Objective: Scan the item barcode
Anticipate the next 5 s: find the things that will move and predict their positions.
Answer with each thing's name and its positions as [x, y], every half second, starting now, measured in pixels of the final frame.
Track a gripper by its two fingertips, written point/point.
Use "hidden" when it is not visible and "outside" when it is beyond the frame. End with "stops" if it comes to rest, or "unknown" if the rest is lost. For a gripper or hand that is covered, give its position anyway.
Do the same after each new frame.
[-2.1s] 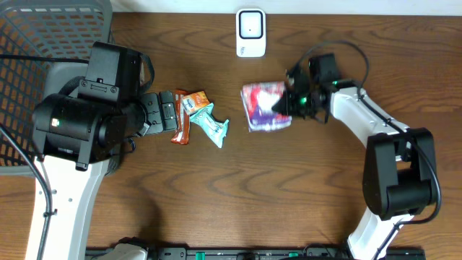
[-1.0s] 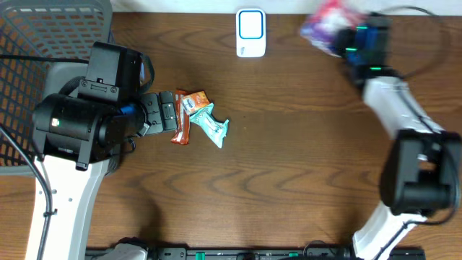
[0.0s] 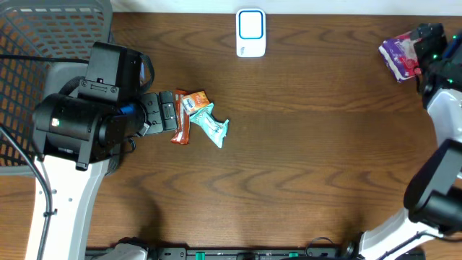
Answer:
teal packet: [210, 125] [210, 125] [210, 125] [209, 126] [225, 132] [243, 144] [247, 147] [251, 152] stops
robot's right gripper: [423, 22]/[432, 53] [311, 61]/[324, 72] [219, 120]/[243, 109] [220, 131]/[228, 127] [236, 134]/[236, 134] [238, 113]/[256, 111] [244, 140]/[254, 132] [255, 159]/[267, 153] [256, 142]/[274, 140] [253, 153]/[264, 154] [250, 149]/[269, 154]

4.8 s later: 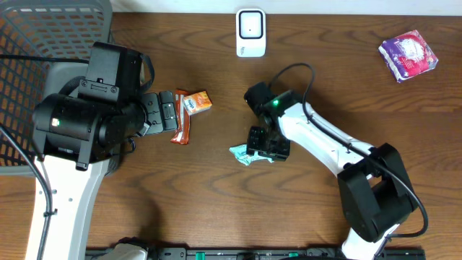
teal packet: [252, 153] [254, 146] [260, 132] [259, 131] [257, 130] [251, 126] [243, 123] [243, 123] [244, 123] [244, 123] [246, 119]
robot's right gripper: [251, 154]/[270, 158] [252, 122]/[273, 128] [248, 129]/[270, 136] [250, 126]/[269, 136] [256, 124]/[262, 127] [253, 118]/[262, 123] [247, 113]/[247, 113] [241, 111]/[249, 119] [234, 105]/[255, 115] [231, 119]/[256, 124] [246, 119]/[246, 120]

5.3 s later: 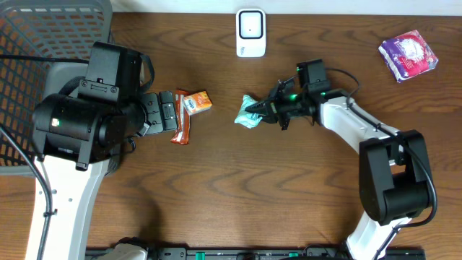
teal packet: [249, 112] [249, 116] [248, 112] [248, 101] [254, 74] [256, 37] [256, 23] [345, 55] [409, 84] [410, 87] [387, 77]
robot's right gripper: [247, 112]/[247, 112] [245, 114]/[245, 115] [245, 113]/[245, 114] [240, 104]/[240, 105] [245, 72]/[245, 73] [259, 32]/[259, 33] [254, 21]/[254, 22] [353, 49]/[353, 49] [420, 79]/[420, 79] [421, 78]/[423, 81] [394, 55]/[406, 80]

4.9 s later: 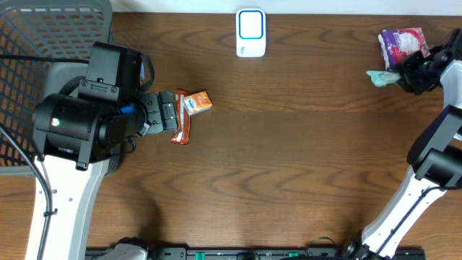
small orange tissue pack: [197, 103] [197, 103] [197, 103] [197, 103] [197, 103] [197, 103] [197, 103] [197, 103] [197, 103] [213, 107] [222, 110]
robot's left gripper: [124, 114]/[170, 108] [124, 114]/[170, 108] [124, 114]/[170, 108] [124, 114]/[170, 108] [124, 114]/[170, 108] [124, 114]/[170, 108] [148, 80]/[189, 76] [174, 92]/[204, 94] [179, 82]/[204, 86] [197, 105]/[220, 106] [241, 130]/[262, 131]
robot's right gripper: [393, 65]/[399, 79] [396, 15]/[415, 43] [258, 62]/[287, 62] [230, 82]/[260, 71] [253, 79]/[285, 74] [263, 74]/[294, 72] stops

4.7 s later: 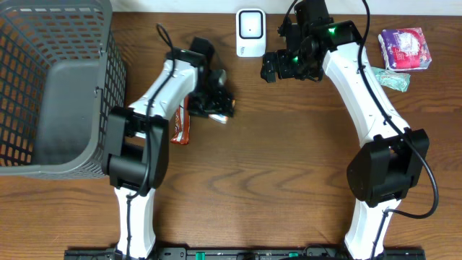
small orange tissue pack: [222, 110] [223, 109] [224, 109] [224, 109] [223, 109] [219, 112] [220, 117] [239, 98] [260, 16] [261, 18] [263, 13]
robot's left gripper: [210, 114]/[233, 115] [230, 118]/[253, 121] [154, 94]/[190, 92] [136, 108]/[172, 101] stops
robot's right gripper: [263, 74]/[294, 72] [263, 74]/[294, 72] [262, 73]/[293, 71] [236, 98]/[263, 95] [224, 107]/[244, 108] [222, 117]/[225, 117] [226, 119]/[226, 119] [249, 107]/[249, 107] [269, 26]/[269, 26] [265, 35]/[265, 35] [271, 6]/[271, 6]

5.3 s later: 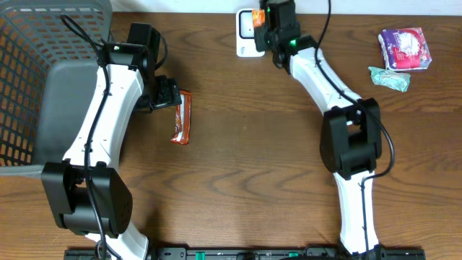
small orange tissue pack: [259, 20] hidden hidden hidden hidden [418, 87] [419, 97] stops
robot's left gripper: [136, 109]/[171, 101] [136, 109]/[171, 101] [136, 109]/[171, 101] [136, 109]/[171, 101] [136, 109]/[171, 101] [136, 109]/[171, 101] [136, 109]/[171, 101] [136, 109]/[171, 101] [136, 109]/[171, 101] [136, 108]/[171, 100] [160, 113]/[193, 105]
robot's right gripper: [265, 29]/[265, 29] [267, 26]/[267, 26] [257, 23]/[257, 23] [297, 27]/[297, 27] [383, 63]/[383, 63] [426, 84]/[426, 84] [404, 81]/[423, 94] [375, 40]/[401, 58] [281, 68]/[315, 76] [302, 70]/[339, 78] [303, 70]/[340, 77]

